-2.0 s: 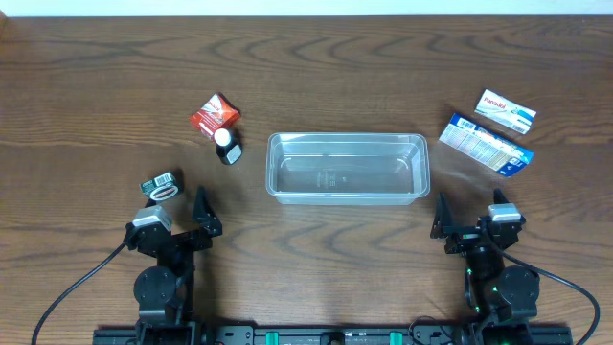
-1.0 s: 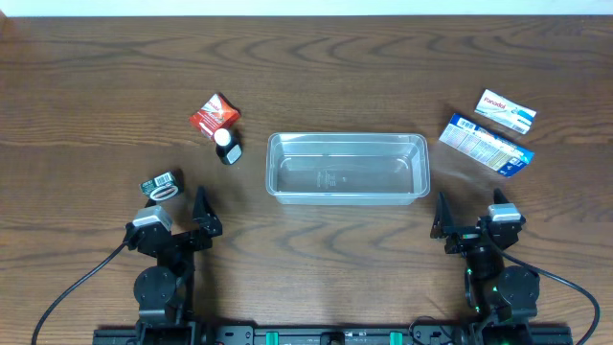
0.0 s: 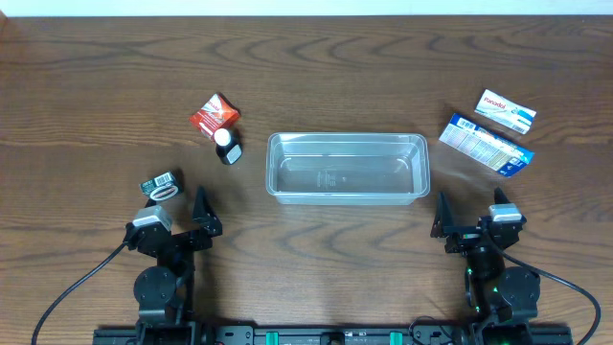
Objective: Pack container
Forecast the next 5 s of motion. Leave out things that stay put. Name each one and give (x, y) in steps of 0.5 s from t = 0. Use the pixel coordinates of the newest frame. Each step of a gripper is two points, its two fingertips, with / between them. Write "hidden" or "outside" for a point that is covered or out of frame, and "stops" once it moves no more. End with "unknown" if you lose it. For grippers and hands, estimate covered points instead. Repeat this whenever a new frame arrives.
blue Kool Fever box: (486, 145) (486, 145) (486, 145) (486, 145) (486, 145) (484, 148) (474, 142) (476, 118) (438, 118) (408, 136) (404, 151)
robot's right gripper: (442, 193)/(494, 190) (441, 187)/(494, 180) (463, 89)/(517, 90) (447, 108)/(485, 122) (500, 111)/(522, 143) (483, 134)/(496, 154) (484, 143)/(484, 143) (507, 95)/(507, 95) (440, 131)/(440, 131) (393, 129)/(393, 129) (419, 131)/(419, 131)

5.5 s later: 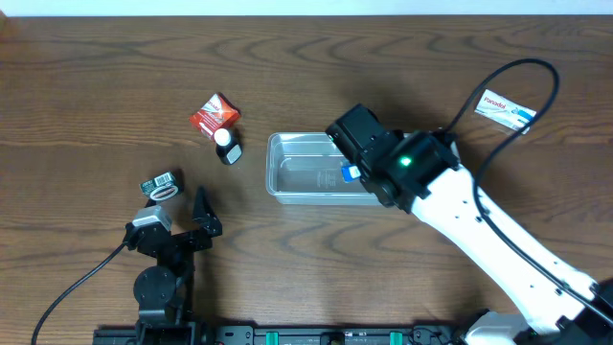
blue Kool Fever box: (399, 165) (382, 165) (381, 156) (381, 151) (381, 149) (381, 151) (380, 157) (379, 160) (378, 159) (377, 167) (377, 175)
robot's right gripper: (392, 159)/(392, 159) (377, 160)/(377, 160) (379, 152)/(379, 152) (381, 146)/(381, 146) (379, 148)/(379, 148) (379, 148)/(379, 148) (379, 153)/(379, 156) (377, 154)/(378, 159) (374, 153)/(375, 163) (372, 164)/(374, 173) (375, 138)/(383, 160)

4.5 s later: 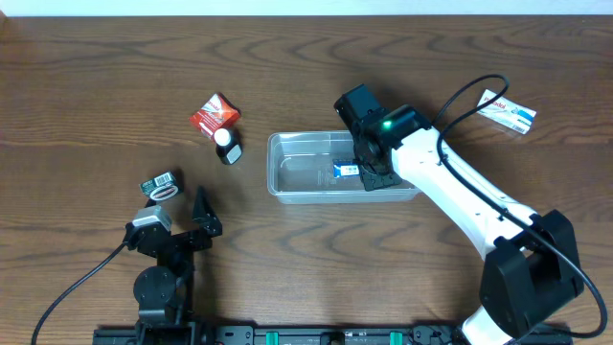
robot's right gripper: (372, 164)/(374, 173) (374, 132)/(386, 161) (380, 106)/(431, 121) (468, 76)/(513, 98) (430, 113)/(471, 125) (388, 130)/(418, 131) (388, 156)/(403, 154) (381, 171)/(381, 171) (375, 184)/(375, 184) (378, 181)/(378, 181) (413, 90)/(455, 93)

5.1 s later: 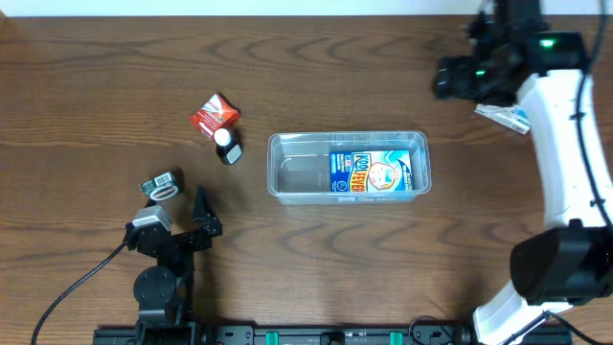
white Panadol box: (506, 111) (506, 111) (506, 111) (507, 119) (507, 128) (500, 138) (476, 140) (419, 133) (381, 143) (370, 178) (370, 178)
robot's right gripper: (436, 86)/(478, 92) (468, 88)/(513, 82) (485, 103)/(526, 89) (489, 112)/(524, 103) (490, 124)/(514, 122) (492, 140)/(506, 142) (483, 134)/(495, 136) (411, 109)/(425, 101) (370, 153)/(380, 136) (370, 165)/(377, 145) (354, 163)/(379, 130)

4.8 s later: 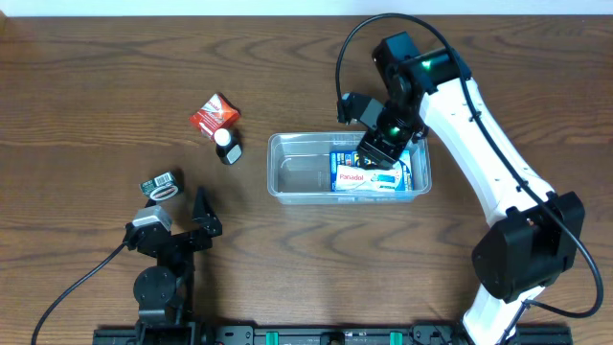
dark bottle with white cap: (227, 147) (227, 147) (227, 147) (227, 147) (227, 147) (227, 147) (220, 159) (218, 164) stops
robot's left gripper: (152, 200)/(201, 191) (152, 200)/(201, 191) (152, 200)/(201, 191) (162, 203)/(213, 198) (151, 118)/(208, 120) (179, 71)/(226, 91) (189, 98)/(228, 119) (192, 105)/(229, 126) (192, 91)/(229, 113) (197, 88)/(233, 110) (202, 98)/(234, 118)
robot's right gripper: (365, 166)/(376, 146) (406, 86)/(451, 79) (509, 73)/(554, 92) (521, 75)/(565, 96) stops

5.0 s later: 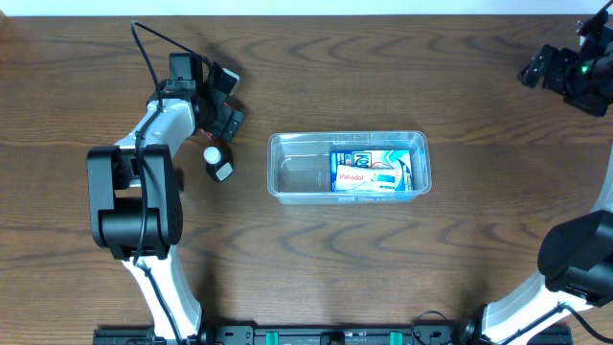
small red box: (216, 118) (214, 113) (221, 103) (280, 120) (317, 140) (306, 166) (308, 170) (307, 175) stops
robot's left gripper: (202, 98)/(234, 119) (208, 102)/(228, 113) (196, 76)/(220, 80) (270, 98)/(297, 107) (317, 137)/(340, 146) (311, 150)/(333, 157) (310, 156)/(331, 161) (309, 165)/(329, 170) (310, 167)/(329, 172) (303, 164)/(337, 172) (303, 164)/(338, 172)

